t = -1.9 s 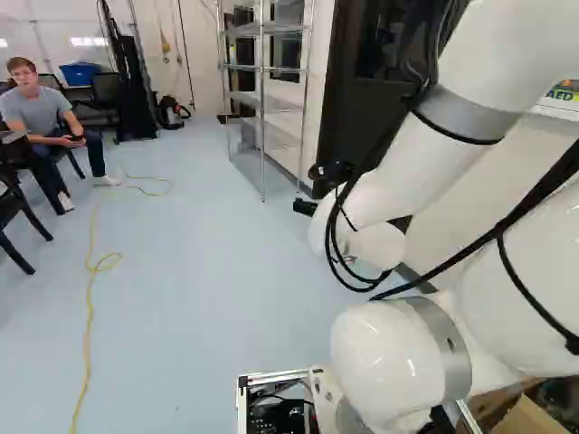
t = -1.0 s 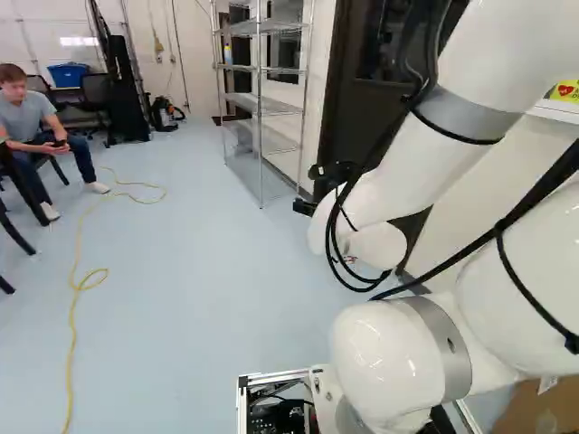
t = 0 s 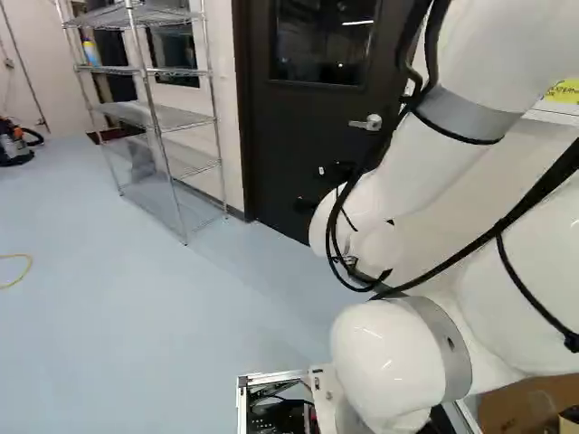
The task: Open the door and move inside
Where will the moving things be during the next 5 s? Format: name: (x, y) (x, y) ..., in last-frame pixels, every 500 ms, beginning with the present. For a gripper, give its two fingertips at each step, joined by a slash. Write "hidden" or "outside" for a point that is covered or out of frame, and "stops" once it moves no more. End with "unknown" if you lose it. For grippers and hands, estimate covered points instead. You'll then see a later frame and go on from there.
dark door with window: (318, 127) (282, 125) (273, 128) (284, 133) (280, 137) (273, 139) (267, 140) stops
robot's right gripper: (300, 197)/(339, 195) (300, 197)/(339, 195) (300, 197)/(339, 195) (300, 197)/(339, 195) (300, 197)/(339, 195) (300, 197)/(339, 195) (299, 194)/(338, 192) (298, 180)/(337, 178) (298, 167)/(336, 166) (298, 154)/(336, 153) (297, 141)/(336, 141)

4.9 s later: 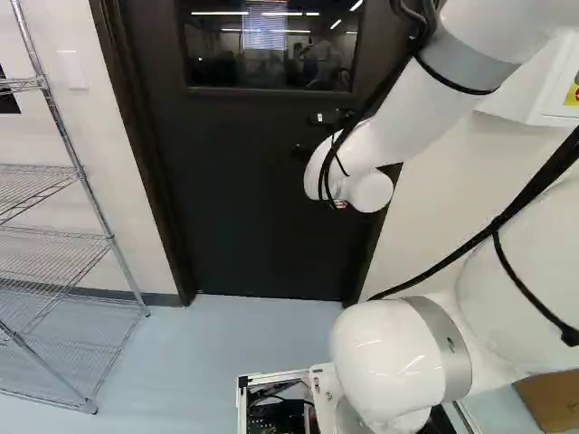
robot's right gripper: (297, 144)/(336, 144) (300, 134)/(339, 134) (305, 131)/(343, 132) (307, 135)/(344, 136) (306, 142)/(342, 142) (305, 152)/(340, 152) (304, 161)/(339, 161) (304, 170)/(337, 170) (304, 170)/(339, 170) (308, 166)/(344, 167) (309, 157)/(347, 158)

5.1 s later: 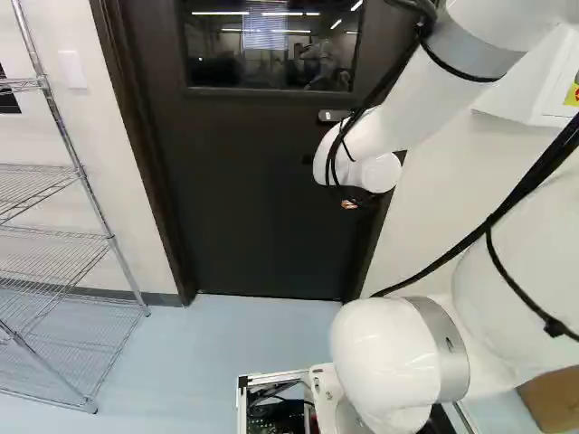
robot's right gripper: (309, 155)/(347, 155) (310, 145)/(349, 145) (313, 132)/(352, 133) (316, 122)/(354, 123) (323, 119)/(361, 121) (322, 122)/(361, 124) (320, 133)/(358, 134) (319, 143)/(356, 144) (318, 153)/(354, 154) (319, 160)/(354, 162) (328, 154)/(362, 160)

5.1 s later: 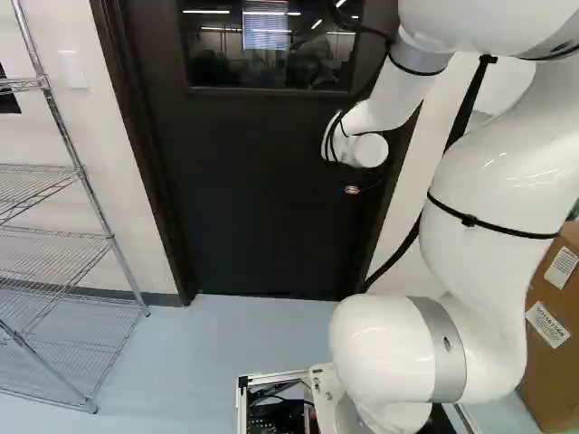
dark door with window: (266, 139) (265, 138) (263, 136) (261, 134) (258, 133) (256, 132) (254, 132) (253, 131) (253, 131) (251, 130) (247, 129)
robot's right gripper: (328, 153)/(362, 159) (330, 149)/(361, 155) (328, 145)/(358, 151) (322, 143)/(352, 148) (312, 141)/(340, 145) (303, 138)/(330, 141) (300, 137)/(327, 139) (299, 139)/(327, 141) (284, 144)/(311, 141) (276, 145)/(301, 139) (272, 144)/(297, 137)

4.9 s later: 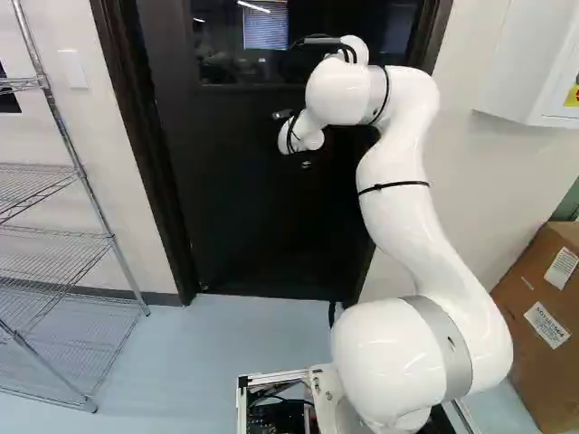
robot's right gripper: (272, 143)/(296, 137) (274, 146)/(300, 139) (275, 149)/(302, 142) (279, 151)/(307, 147) (284, 152)/(314, 150) (286, 149)/(317, 148) (287, 145)/(321, 143) (291, 145)/(327, 144) (295, 148)/(332, 147) stops

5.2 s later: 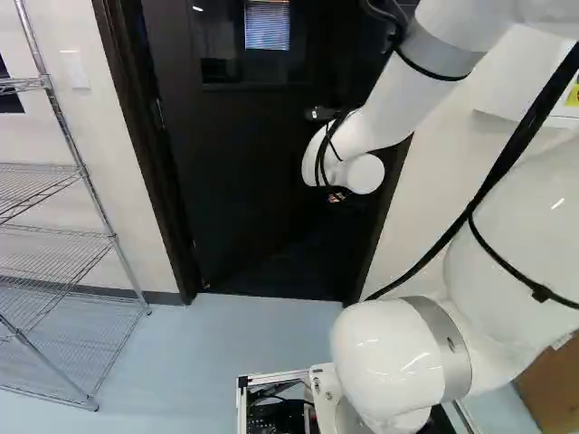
dark door with window: (241, 127) (241, 128) (242, 130) (245, 133) (247, 137) (248, 141) (239, 147) (239, 152) (241, 156) (240, 156) (236, 155)
robot's right gripper: (295, 148)/(332, 147) (295, 148)/(332, 147) (295, 148)/(332, 147) (295, 148)/(332, 147) (295, 148)/(332, 147) (295, 148)/(332, 147) (295, 148)/(332, 147) (295, 148)/(332, 147) (295, 148)/(332, 147) (294, 147)/(330, 146) (284, 145)/(319, 143)

